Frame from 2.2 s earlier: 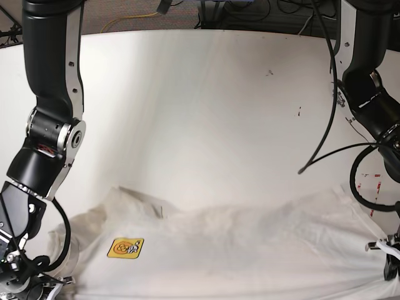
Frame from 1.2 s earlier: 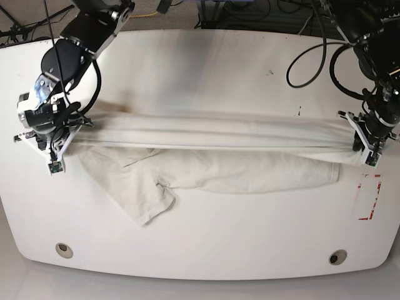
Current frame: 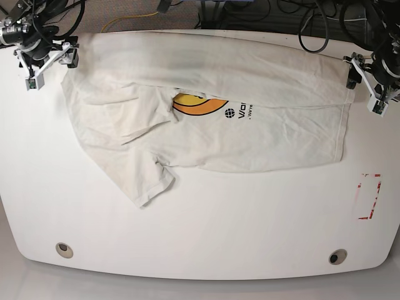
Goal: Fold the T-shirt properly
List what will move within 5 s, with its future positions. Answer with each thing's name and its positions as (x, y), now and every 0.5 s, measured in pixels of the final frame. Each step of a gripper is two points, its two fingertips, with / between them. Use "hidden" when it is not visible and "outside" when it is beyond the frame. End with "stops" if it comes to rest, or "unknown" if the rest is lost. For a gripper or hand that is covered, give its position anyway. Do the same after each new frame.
white printed T-shirt: (203, 107) (203, 107) (205, 114) (209, 125) (211, 124) (212, 124) (212, 124) (215, 124) (216, 124) (216, 128) (212, 140)
robot's left gripper: (370, 101)/(350, 92) (335, 121)/(315, 111) (343, 107)/(324, 99) (344, 110)/(326, 101) (349, 142)/(329, 132) (351, 151)/(331, 141) (354, 154)/(334, 147) (377, 156)/(351, 165) (359, 157)/(335, 167) (342, 174)/(337, 176) (342, 196)/(341, 196)
robot's right gripper: (73, 67)/(49, 67) (90, 87)/(68, 89) (105, 92)/(96, 92) (103, 108)/(92, 110) (102, 155)/(88, 155) (101, 184)/(85, 181) (120, 185)/(104, 182) (128, 184)/(126, 183) (129, 184)/(126, 184) (129, 193)/(128, 193) (103, 204)/(102, 204)

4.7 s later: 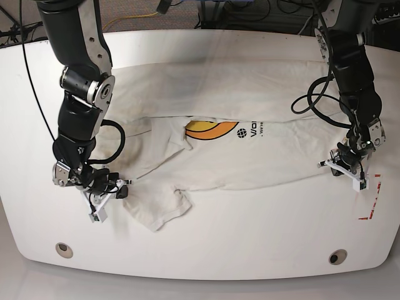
white printed T-shirt: (216, 130) (209, 146) (203, 129) (197, 121) (197, 118) (197, 118) (197, 118) (197, 116) (194, 115) (192, 115) (191, 115)
robot's left gripper: (340, 178)/(339, 178) (342, 191)/(340, 191) (336, 162)/(335, 162) (338, 161)/(336, 161) (368, 168)/(345, 164) (336, 161)/(314, 155) (336, 147)/(315, 142) (337, 136)/(316, 131) (336, 136)/(315, 130) (346, 156)/(324, 151) (362, 138)/(343, 140)
robot's right gripper: (123, 197)/(122, 197) (91, 198)/(90, 198) (83, 157)/(82, 157) (91, 119)/(89, 120) (80, 131)/(55, 134) (100, 154)/(79, 153) (108, 150)/(107, 150) (86, 144)/(86, 144) (80, 110)/(74, 110) (71, 109)/(47, 108) (107, 117)/(87, 117)

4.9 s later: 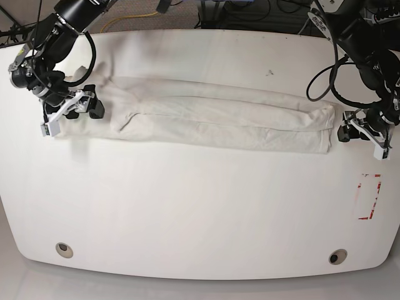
white printed T-shirt: (191, 115) (191, 115) (195, 115) (211, 119) (204, 127) (196, 129) (193, 129) (189, 128) stops
robot's left gripper: (363, 142)/(344, 144) (345, 135)/(326, 137) (320, 138)/(317, 138) (347, 141)/(344, 141) (290, 156)/(286, 154) (254, 151)/(250, 149) (240, 153)/(230, 147) (206, 167)/(190, 152) (274, 163)/(257, 153) (286, 153)/(269, 145) (294, 157)/(283, 150)
robot's right gripper: (99, 120)/(77, 120) (116, 114)/(97, 112) (118, 114)/(99, 113) (127, 117)/(106, 119) (145, 119)/(123, 123) (146, 120)/(123, 124) (146, 120)/(124, 124) (146, 122)/(124, 126) (117, 130)/(94, 132) (126, 129)/(105, 134) (176, 148)/(152, 159)

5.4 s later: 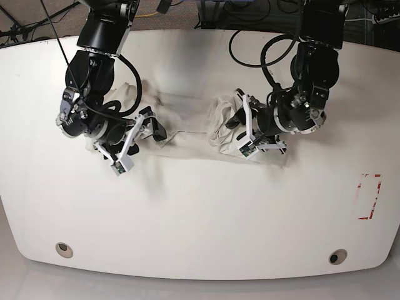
white printed T-shirt: (189, 128) (189, 128) (189, 128) (189, 128) (189, 128) (189, 127) (189, 126) (189, 125) (189, 126) (188, 139) (204, 141)
robot's left gripper: (238, 142)/(229, 131) (195, 133)/(189, 120) (225, 165)/(217, 152) (243, 146)/(236, 135) (201, 144)/(195, 131) (218, 170)/(209, 159) (278, 156)/(273, 152) (283, 143)/(277, 140) (280, 140)/(274, 138) (249, 137)/(244, 135) (244, 135)/(239, 134)
robot's right gripper: (159, 140)/(136, 151) (148, 129)/(124, 137) (148, 131)/(125, 139) (150, 131)/(126, 139) (150, 130)/(127, 138) (128, 136)/(104, 139) (86, 133)/(70, 126) (118, 137)/(104, 131) (114, 132)/(112, 131) (129, 157)/(127, 158) (187, 162)/(185, 163)

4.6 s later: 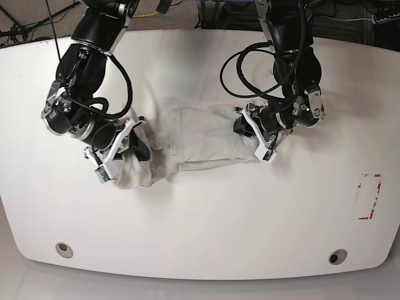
white printed T-shirt: (188, 142) (208, 141) (216, 139) (216, 139) (214, 138) (211, 138) stops
robot's left gripper: (245, 136)/(240, 134) (244, 134)/(239, 133) (243, 134)/(237, 132) (245, 135)/(240, 133) (302, 155)/(296, 154) (340, 149)/(334, 148) (328, 150)/(322, 148) (327, 147)/(321, 145) (326, 149)/(320, 146) (262, 164)/(257, 158) (216, 146)/(212, 141)
robot's right gripper: (143, 159)/(141, 160) (194, 161)/(192, 162) (226, 150)/(224, 151) (240, 139)/(222, 156) (237, 138)/(217, 158) (265, 99)/(250, 124) (251, 135)/(233, 165) (240, 152)/(234, 159) (265, 131)/(259, 139) (205, 182)/(197, 190) (182, 177)/(174, 181)

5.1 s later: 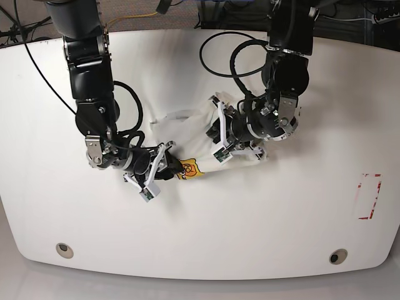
white printed T-shirt: (209, 137) (219, 142) (230, 147) (241, 152) (243, 152) (246, 151) (249, 152) (254, 154) (267, 154) (316, 142) (366, 129)
robot's left gripper: (216, 145)/(211, 140) (231, 158)/(226, 154) (251, 192)/(246, 187) (244, 155)/(240, 149) (233, 133)/(229, 129) (257, 144)/(252, 139) (277, 167)/(267, 160) (269, 174)/(250, 168) (266, 166)/(248, 161) (374, 155)/(357, 154) outside/(387, 135)
robot's right gripper: (181, 173)/(174, 178) (181, 155)/(173, 160) (204, 130)/(197, 139) (218, 153)/(210, 161) (210, 155)/(202, 161) (177, 161)/(169, 167) (217, 132)/(209, 139) (228, 133)/(220, 140) (182, 142)/(173, 147) (159, 153)/(150, 159) (156, 147)/(147, 153)

